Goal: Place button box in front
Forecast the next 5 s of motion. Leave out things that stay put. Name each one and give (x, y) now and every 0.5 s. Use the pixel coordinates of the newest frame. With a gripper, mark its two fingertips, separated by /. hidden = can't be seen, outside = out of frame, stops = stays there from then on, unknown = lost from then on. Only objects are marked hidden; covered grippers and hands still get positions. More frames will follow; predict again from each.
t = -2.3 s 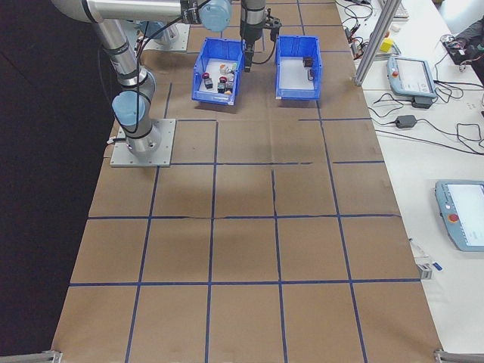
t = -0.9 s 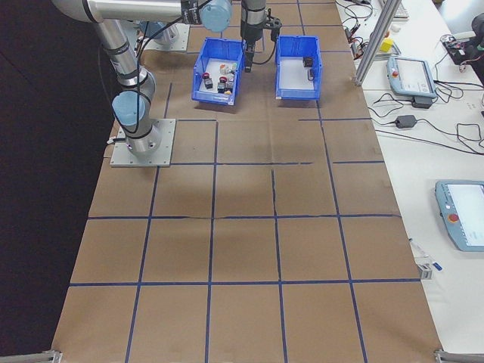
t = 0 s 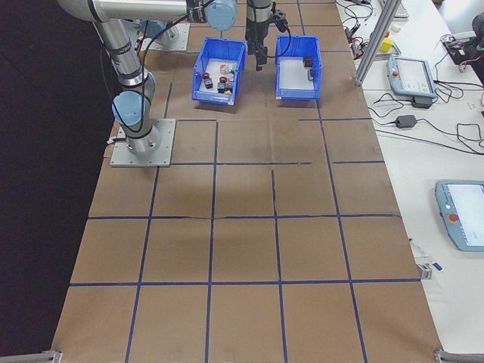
blue bin with push buttons: (219, 71) (219, 71) (219, 71) (219, 71) (219, 71) (219, 71) (219, 71) (219, 71) (219, 71) (228, 67) (237, 62)
blue bin with dark cylinders: (298, 67) (298, 67) (298, 67) (298, 67) (298, 67) (298, 67) (299, 67) (302, 66) (305, 65) (316, 77) (327, 88)
left gripper: outside outside outside outside outside (197, 49)/(216, 48) (197, 50)/(216, 50) (197, 54)/(215, 53) (197, 58)/(214, 57) (208, 53)/(218, 52) (219, 47)/(222, 47)
right gripper: (259, 70)/(252, 60) (285, 62)/(269, 55) (303, 56)/(280, 51) (300, 54)/(279, 50) (297, 52)/(278, 48) (294, 52)/(275, 49) (291, 54)/(274, 52) (290, 53)/(279, 52) (288, 53)/(285, 52) (297, 64)/(294, 63) (306, 75)/(303, 74)

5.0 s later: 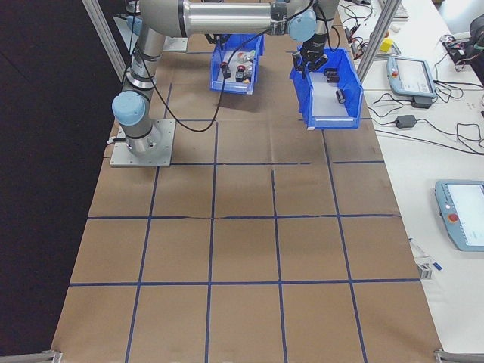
blue bin with push buttons: (237, 62) (263, 62) (288, 61) (297, 64) (300, 67) (300, 69) stops
blue bin with dark cylinders: (327, 88) (311, 103) (294, 117) (285, 124) (279, 127) (274, 127) (269, 124) (265, 122) (252, 116) (245, 105) (241, 94)
left gripper: (219, 47)/(222, 47) (243, 47)/(247, 47) (268, 47)/(271, 47) (276, 50)/(279, 50) (278, 55)/(281, 55) (273, 48)/(280, 48) (266, 36)/(279, 37) (259, 25)/(278, 27) outside outside outside
right gripper: (306, 75)/(303, 74) (289, 88)/(286, 87) (272, 101)/(268, 100) (262, 108)/(259, 107) (256, 113)/(252, 113) (251, 113)/(247, 113) (246, 111)/(242, 111) (241, 108)/(237, 108) (230, 102)/(226, 102) (224, 93)/(220, 93) (220, 83)/(216, 83)

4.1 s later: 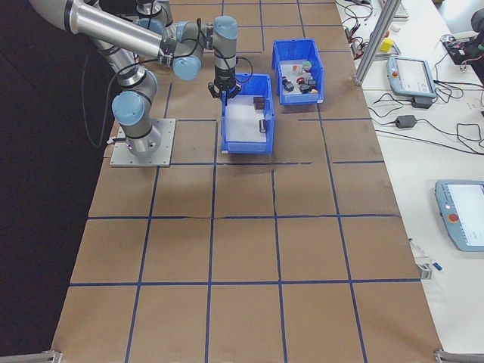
blue bin with dark cylinders: (248, 113) (244, 102) (240, 91) (236, 82) stops
right gripper: (226, 100)/(222, 100) (223, 90)/(219, 90) (219, 80)/(215, 80) (216, 71)/(212, 71) (214, 71)/(210, 71) (218, 74)/(208, 73) (229, 72)/(216, 70) (242, 70)/(226, 67) (255, 68)/(236, 64) (258, 68)/(251, 59) (258, 70)/(254, 59)

